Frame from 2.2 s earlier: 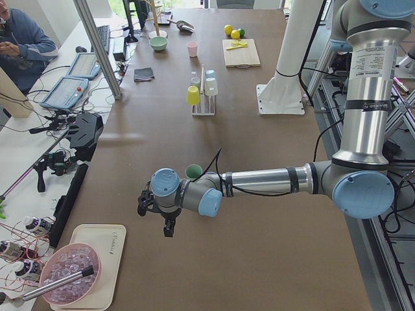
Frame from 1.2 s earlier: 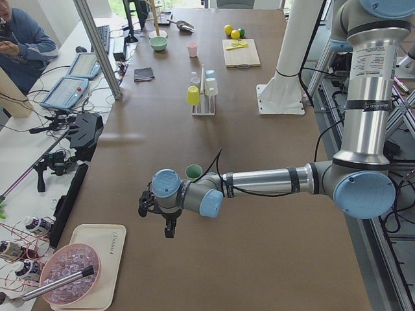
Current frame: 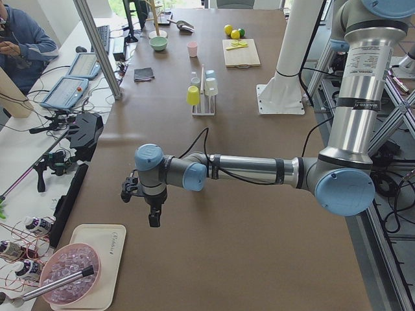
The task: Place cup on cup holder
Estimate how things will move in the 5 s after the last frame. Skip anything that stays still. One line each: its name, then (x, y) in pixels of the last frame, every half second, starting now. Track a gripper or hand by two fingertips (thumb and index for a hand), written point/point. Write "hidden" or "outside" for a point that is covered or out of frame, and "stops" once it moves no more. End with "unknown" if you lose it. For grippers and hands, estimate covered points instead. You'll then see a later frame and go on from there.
hand on the right: (5, 43)/(1, 46) (4, 42)/(1, 45) (4, 39)/(1, 42) (5, 14)/(2, 11) (4, 6)/(2, 2) (2, 6)/(1, 2) (2, 13)/(0, 11) (3, 20)/(0, 21) (2, 32)/(0, 35) (1, 38)/(0, 42) (1, 38)/(0, 42)
robot's left gripper: (157, 225)/(161, 204) (152, 212)/(154, 192) (150, 193)/(152, 176) (156, 180)/(161, 164) (166, 177)/(170, 161) (172, 178)/(178, 163) (173, 179)/(181, 164) (172, 181)/(181, 167) (174, 179)/(183, 165) (176, 179)/(186, 166) (175, 179)/(186, 167)
robot's right gripper: (201, 6)/(202, 1) (201, 6)/(202, 1) (202, 7)/(203, 2) (196, 9)/(196, 3) (188, 17)/(188, 11) (184, 21)/(184, 15) (178, 29)/(178, 23) (179, 39)/(178, 33) (182, 43)/(180, 38) (183, 48)/(182, 42) (186, 50)/(184, 44)

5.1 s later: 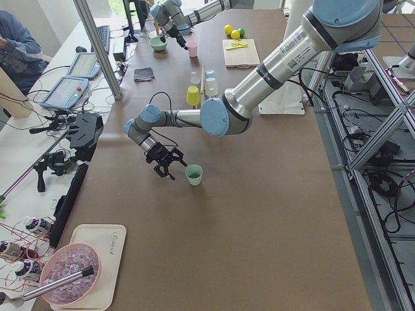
green cup: (194, 175) (194, 175) (194, 175) (194, 175) (194, 175) (194, 175) (194, 175) (195, 175) (195, 176) (194, 173) (189, 161)
robot's left gripper: (175, 180)/(186, 167) (176, 180)/(187, 167) (178, 181)/(189, 167) (181, 181)/(191, 167) (183, 181)/(192, 167) (185, 182)/(193, 167) (187, 183)/(195, 168) (188, 183)/(196, 168) (190, 182)/(197, 169) (191, 182)/(197, 171) (186, 178)/(192, 167)
robot's right gripper: (186, 50)/(184, 44) (188, 52)/(186, 46) (189, 54)/(187, 48) (189, 54)/(186, 48) (190, 55)/(187, 49) (191, 55)/(188, 49) stops

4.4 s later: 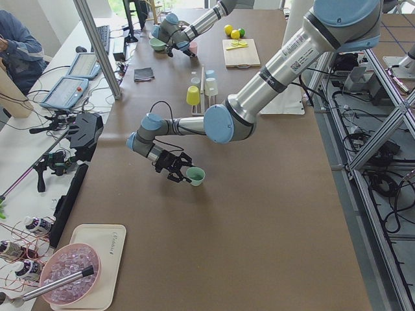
green cup: (195, 176) (190, 164) (185, 151) (180, 138) (177, 125) (174, 111) (177, 98) (180, 86) (186, 77) (196, 78) (206, 79)
pink cup: (193, 49) (192, 49) (192, 48) (192, 48) (186, 39) (180, 31) (171, 32) (162, 34) (158, 35) (163, 38) (169, 41)
robot's left gripper: (191, 182)/(197, 171) (189, 181)/(195, 170) (179, 163)/(186, 153) (174, 143)/(182, 134) (170, 126)/(178, 118) (166, 113)/(176, 106) (163, 102)/(174, 97) (170, 93)/(181, 87) (183, 84)/(193, 78) (193, 83)/(201, 77) (208, 83)/(214, 75)
robot's right gripper: (194, 56)/(191, 50) (194, 56)/(191, 50) (194, 56)/(191, 50) (193, 55)/(191, 50) (189, 50)/(187, 45) (180, 40)/(177, 36) (170, 37)/(166, 34) (159, 39)/(153, 34) (152, 41)/(147, 35) (156, 40)/(151, 37) (166, 40)/(160, 40)

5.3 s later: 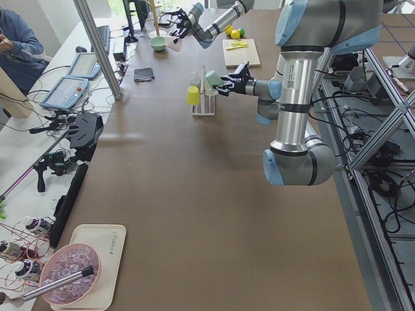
green cup: (213, 80) (206, 83) (202, 84) (199, 84) (198, 85) (201, 94) (204, 100) stops
pink cup: (173, 43) (178, 46) (180, 49) (181, 53) (182, 55) (184, 58) (186, 60) (188, 63) (190, 66) (191, 69) (192, 73)
robot's left gripper: (212, 87)/(218, 79) (204, 90)/(209, 82) (201, 91)/(206, 84) (199, 90)/(203, 83) (198, 92)/(202, 84) (199, 94)/(204, 83) (199, 92)/(204, 82) (198, 91)/(204, 80) (196, 91)/(201, 81) (181, 91)/(187, 82) (166, 95)/(172, 87)
robot's right gripper: (173, 44)/(166, 44) (179, 44)/(171, 46) (180, 48)/(172, 50) (180, 51)/(172, 53) (182, 53)/(174, 55) (184, 56)/(175, 57) (188, 60)/(179, 61) (189, 62)/(180, 63) (190, 65)/(182, 65) stops

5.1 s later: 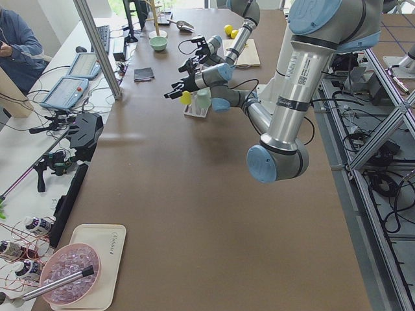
robot's left gripper: (164, 96)/(171, 88) (156, 109)/(162, 99) (155, 134)/(156, 120) (152, 158)/(147, 140) (150, 188)/(147, 167) (157, 203)/(154, 181) (161, 207)/(157, 185) (162, 209)/(160, 186) (160, 215)/(165, 192) (162, 219)/(168, 196) (171, 224)/(176, 201)
robot's right gripper: (192, 68)/(183, 68) (192, 68)/(184, 69) (192, 68)/(184, 68) (194, 65)/(182, 66) (191, 62)/(179, 63) (181, 51)/(170, 51) (165, 41)/(155, 40) (151, 33)/(144, 30) (156, 34)/(152, 30) (175, 28)/(174, 23) (186, 17)/(185, 11)

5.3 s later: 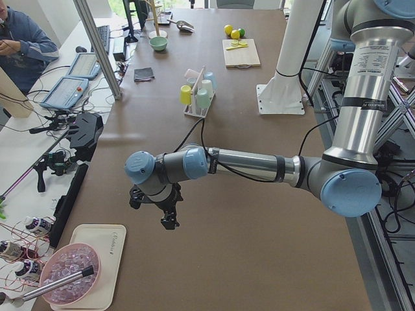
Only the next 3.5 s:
robot's left gripper: (177, 225)/(181, 201) (188, 224)/(191, 201) (188, 226)/(192, 203) (188, 232)/(192, 208) stops
robot's right gripper: (191, 9)/(189, 3) (199, 5)/outside (202, 8)/(203, 3) stops

